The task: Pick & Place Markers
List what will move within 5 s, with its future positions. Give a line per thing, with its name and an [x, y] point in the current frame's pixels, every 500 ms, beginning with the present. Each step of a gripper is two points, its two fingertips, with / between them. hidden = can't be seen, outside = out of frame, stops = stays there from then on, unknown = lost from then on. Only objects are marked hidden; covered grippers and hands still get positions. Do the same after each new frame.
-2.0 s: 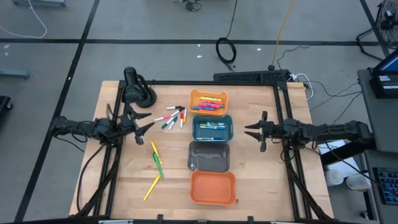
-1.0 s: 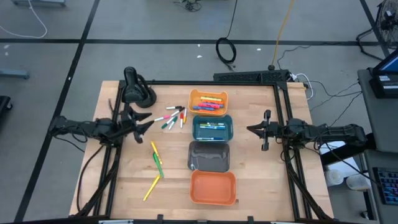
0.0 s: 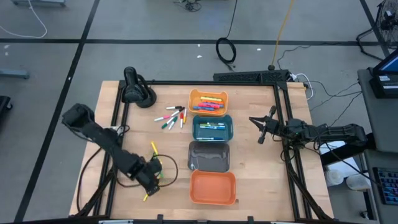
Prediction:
yellow marker: [152, 188] [152, 188] hidden [180, 194] [182, 194] [184, 195] [184, 195] [184, 195] [185, 195] [183, 189] [177, 187]
robot's left gripper: [151, 176]/[155, 184] [145, 177]/[148, 185] [144, 179]/[144, 181] [160, 173]/[160, 173] [163, 182]/[162, 184] [176, 192]/[171, 197] [182, 185]/[177, 191] [181, 185]/[176, 190] [183, 186]/[178, 191] [181, 184]/[180, 186] [173, 182]/[172, 184]

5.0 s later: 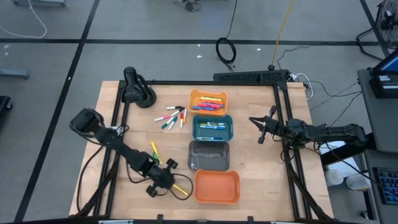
yellow marker: [177, 187] [179, 181] [179, 180] [179, 180] [179, 180] [179, 180] [179, 180] [180, 179] [182, 175] [182, 173] [183, 170]
robot's left gripper: [173, 182]/[172, 184] [172, 180]/[172, 180] [175, 177]/[174, 181] [161, 208]/[161, 209] [167, 205]/[162, 211] [170, 201]/[163, 210] [178, 189]/[173, 197] [184, 176]/[179, 182] [183, 170]/[179, 177] [181, 167]/[178, 174] [178, 167]/[177, 168]

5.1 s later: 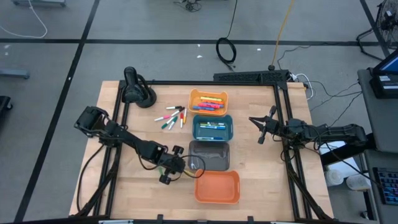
yellow marker: [183, 170] [189, 167] [194, 164] [210, 162] stops
green marker: [158, 165] [155, 166] [152, 167] [150, 168] [150, 168] [150, 168] [150, 168] [150, 168] [150, 168] [152, 167] [154, 166]
robot's left gripper: [178, 167]/[177, 168] [174, 175]/[173, 176] [189, 165]/[188, 167] [209, 160]/[209, 162] [210, 156]/[209, 159] [189, 149]/[188, 157] [151, 150]/[157, 155] [145, 160]/[154, 164] [146, 165]/[155, 168] [147, 165]/[154, 169] [150, 167]/[151, 168]

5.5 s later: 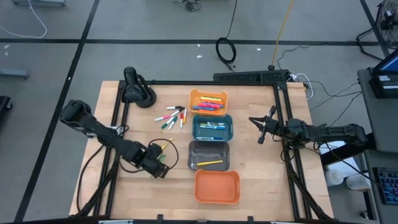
green marker: [157, 165] [175, 153] [196, 146] [205, 150] [204, 155] [204, 158] stops
robot's left gripper: [157, 166]/[157, 167] [176, 155]/[176, 155] [198, 143]/[198, 144] [205, 150]/[205, 151] [206, 151]/[206, 154] [188, 142]/[189, 149] [163, 138]/[167, 144] [156, 140]/[161, 147] [158, 143]/[164, 150] [159, 145]/[164, 152] [159, 148]/[163, 153]

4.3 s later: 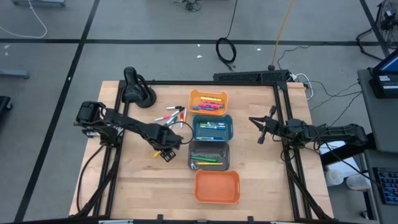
yellow marker: [163, 148] [163, 148] [165, 149] [169, 146] [177, 144] [200, 147] [205, 152] [208, 159] stops
robot's left gripper: [159, 145]/[164, 152] [158, 146]/[164, 153] [160, 150]/[161, 152] [160, 148]/[161, 149] [177, 143]/[177, 145] [200, 145]/[200, 147] [205, 152]/[205, 154] [205, 150]/[205, 155] [181, 121]/[182, 126] [161, 107]/[166, 114] [156, 110]/[161, 116]

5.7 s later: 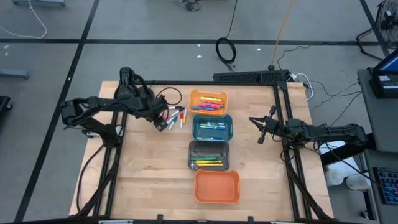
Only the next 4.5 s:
white marker with pink cap: [160, 118] [160, 118] [162, 119] [174, 125] [192, 155] [206, 174] [208, 179] [205, 181] [203, 183] [204, 184]
robot's left gripper: [156, 115]/[161, 120] [157, 120]/[159, 123] [162, 123]/[163, 124] [176, 126]/[177, 127] [189, 150]/[189, 152] [202, 175]/[202, 176] [205, 181]/[205, 182] [201, 182]/[201, 183] [196, 183]/[196, 184] [196, 181]/[196, 186]

